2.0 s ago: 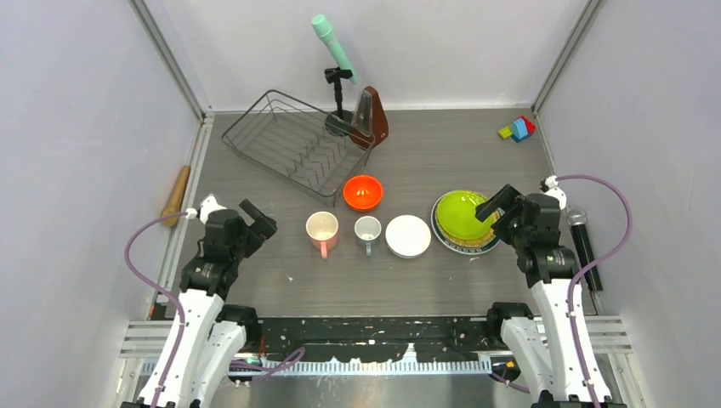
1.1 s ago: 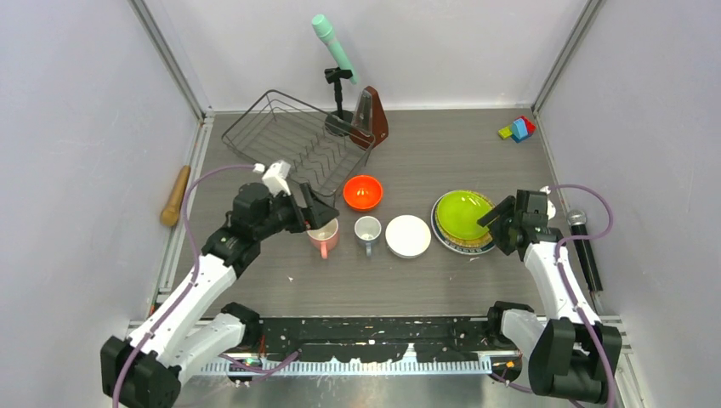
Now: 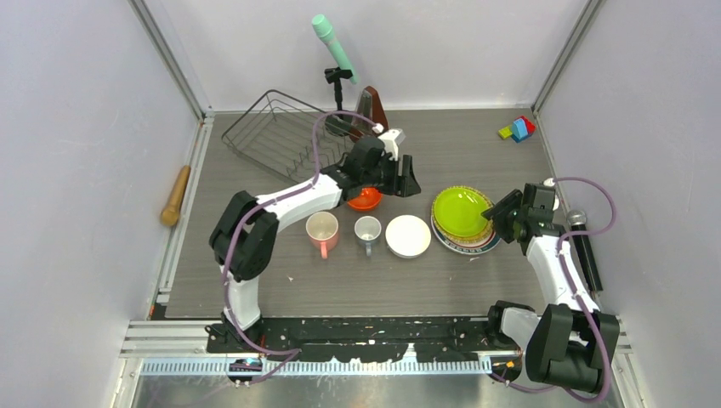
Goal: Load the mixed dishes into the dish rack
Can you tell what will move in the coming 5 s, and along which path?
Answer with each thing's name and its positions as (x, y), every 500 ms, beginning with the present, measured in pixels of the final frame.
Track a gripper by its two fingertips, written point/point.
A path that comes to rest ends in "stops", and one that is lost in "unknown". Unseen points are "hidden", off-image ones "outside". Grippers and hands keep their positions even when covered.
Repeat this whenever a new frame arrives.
lime green plate: (462, 212) (462, 212) (461, 211) (461, 206) (461, 201) (454, 189) (444, 174) (441, 180) (442, 182) (442, 176) (442, 165)
robot's left gripper: (404, 186)/(420, 190) (427, 195)/(439, 197) (438, 200)/(444, 201) (437, 198)/(443, 199) (441, 192)/(442, 192) (436, 175)/(437, 175) (422, 157)/(423, 157) (421, 161)/(421, 162) (423, 165)/(423, 165) (405, 157)/(424, 164) (305, 147)/(338, 142)
robot's right gripper: (484, 214)/(494, 227) (480, 214)/(489, 225) (479, 217)/(487, 228) (481, 221)/(482, 221) (481, 222)/(481, 223) (474, 205)/(488, 223) (470, 180)/(483, 191) (466, 176)/(473, 182) (468, 175)/(471, 179) (471, 177)/(471, 178) (467, 165)/(467, 166)

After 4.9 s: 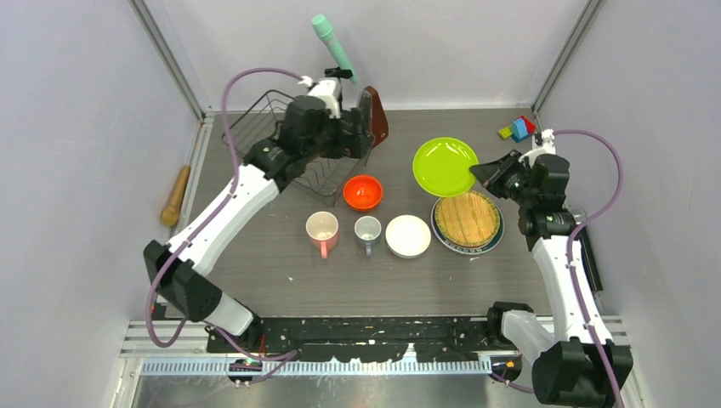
lime green plate: (445, 167) (433, 160) (436, 159) (436, 159) (430, 161) (416, 158) (402, 146) (383, 141) (366, 141) (358, 138) (355, 148)
wire dish rack: (299, 145) (299, 145) (299, 145) (299, 147) (304, 151) (315, 160) stops
orange bowl: (363, 193) (363, 193) (363, 193) (363, 193) (369, 197) (385, 206) stops
robot's left gripper: (334, 140)/(368, 141) (277, 177)/(308, 163) (279, 189)/(302, 177) (294, 184)/(297, 182) (297, 190)/(299, 188) (310, 203)/(312, 201) (298, 205)/(313, 191) (278, 191)/(299, 179) (283, 194)/(305, 188) stops
robot's right gripper: (472, 169)/(473, 169) (461, 159)/(462, 159) (464, 159)/(465, 159) (465, 159)/(466, 159) (462, 160)/(462, 160) (442, 154)/(443, 154) (420, 138)/(421, 138) (405, 124)/(406, 124) (374, 126)/(375, 125) (369, 120)/(369, 120) (358, 132)/(359, 131)

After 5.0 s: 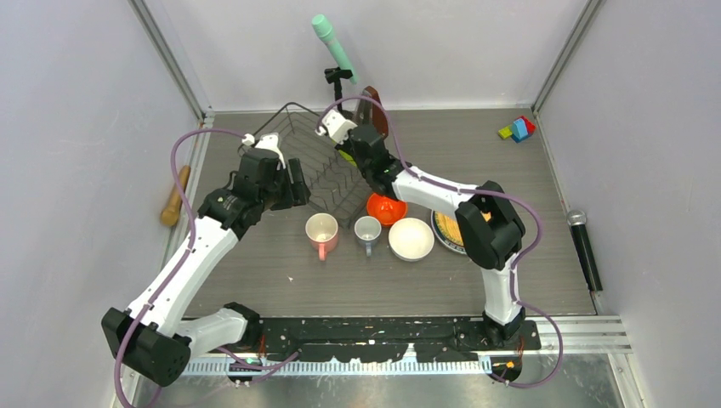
woven bamboo plate: (466, 219) (466, 219) (466, 219) (466, 219) (466, 219) (468, 218) (471, 215) (475, 212) (476, 202) (464, 183) (425, 171)
robot's left gripper: (285, 195)/(308, 191) (284, 195)/(309, 191) (290, 197)/(315, 194) (313, 198)/(341, 199) (334, 202)/(360, 207) (336, 203)/(361, 208) (337, 204)/(361, 209) (339, 205)/(363, 209) (349, 200)/(372, 202) (374, 195)/(394, 189) (386, 180)/(400, 174)
robot's right gripper: (359, 130)/(359, 129) (350, 145)/(365, 128) (351, 144)/(375, 125) (440, 161)/(468, 164) (491, 209)/(503, 227) (489, 222)/(497, 238) (485, 228)/(492, 243) (486, 235)/(487, 237) (502, 218)/(502, 219) (490, 190)/(491, 191) (462, 177)/(463, 177)

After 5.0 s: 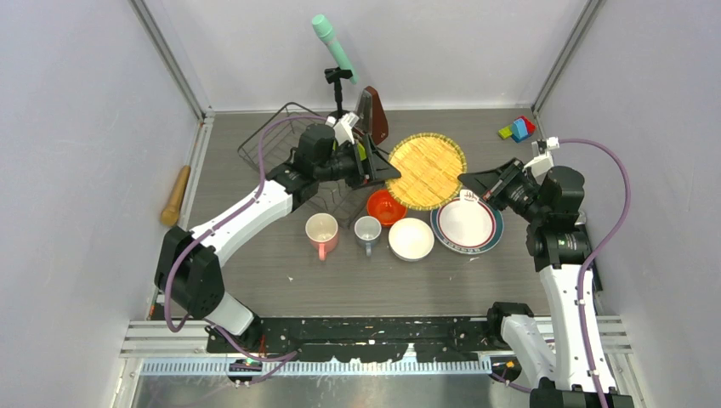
woven bamboo plate: (426, 171) (422, 171) (419, 171) (422, 169) (429, 172) (400, 159) (370, 144) (353, 139) (343, 142) (342, 152) (342, 155)
robot's left gripper: (386, 180)/(400, 174) (393, 168)/(394, 168) (390, 168)/(391, 168) (392, 166)/(393, 166) (375, 175)/(390, 167) (295, 180)/(321, 167) (278, 194)/(306, 178) stops
robot's right gripper: (462, 177)/(463, 177) (456, 174)/(462, 182) (457, 169)/(468, 179) (451, 169)/(459, 177) (457, 172)/(458, 173) (435, 145)/(437, 145) (382, 129)/(384, 128) (359, 128)/(360, 126) (348, 132)/(350, 130) (347, 145)/(348, 143) (340, 152)/(361, 135)

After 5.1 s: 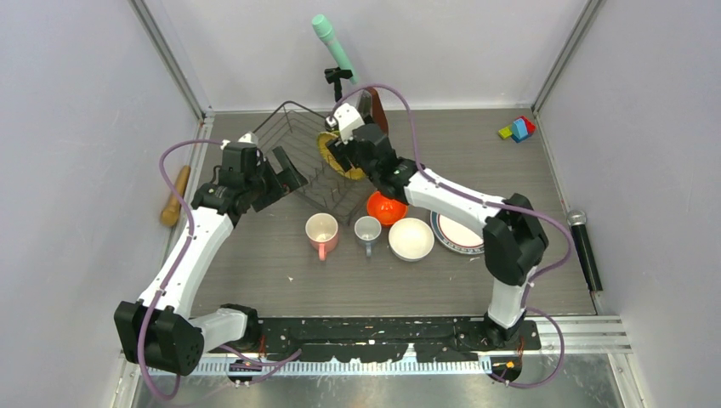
white plate with teal and red rim: (466, 222) (466, 222) (466, 222) (466, 222) (466, 222) (466, 222) (467, 221) (476, 219) (480, 199) (442, 184) (416, 178)
robot's left gripper: (278, 197)/(305, 180) (300, 197)/(325, 185) (322, 202)/(349, 200) (320, 199)/(346, 200) (317, 200)/(344, 201) (317, 201)/(344, 202) (315, 202)/(342, 204) (315, 204)/(343, 205) (325, 207)/(350, 205) (331, 200)/(355, 197) (349, 192)/(367, 184)
robot's right gripper: (341, 150)/(364, 133) (402, 150)/(430, 145) (473, 204)/(496, 219) (482, 238)/(497, 259) (480, 242)/(490, 261) (485, 243)/(489, 253) (488, 247)/(489, 249) (499, 237)/(500, 239) (508, 211)/(510, 212) (480, 188)/(482, 189) (459, 178)/(460, 178)

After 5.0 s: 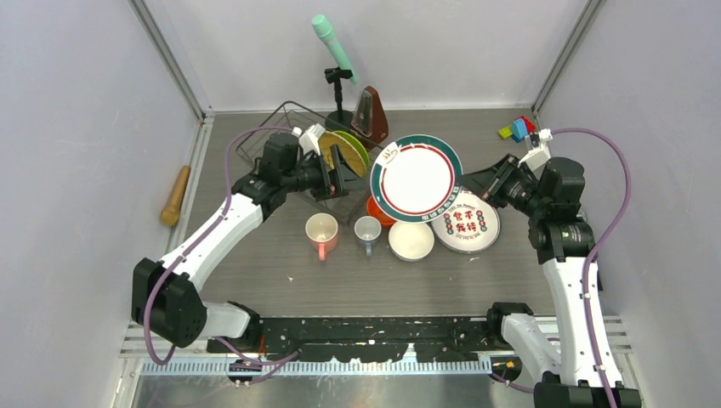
white plate with teal and red rim: (416, 178) (403, 180) (407, 178) (407, 178) (410, 183) (375, 165) (345, 152) (334, 150) (334, 155) stops
robot's left gripper: (348, 192)/(367, 184) (368, 183)/(373, 180) (373, 178)/(373, 177) (373, 178)/(373, 177) (337, 179)/(361, 173) (287, 189)/(318, 186) (263, 199)/(296, 196) (261, 199)/(295, 197) (264, 199)/(298, 197) (269, 200)/(302, 198) (274, 200)/(308, 199)
robot's right gripper: (460, 178)/(461, 179) (447, 176)/(448, 176) (442, 173)/(450, 179) (444, 177)/(445, 178) (445, 180)/(446, 181) (406, 158)/(408, 158) (360, 144)/(361, 143) (346, 123)/(347, 122) (347, 131)/(348, 130) (345, 145)/(352, 138) (341, 155)/(362, 138)

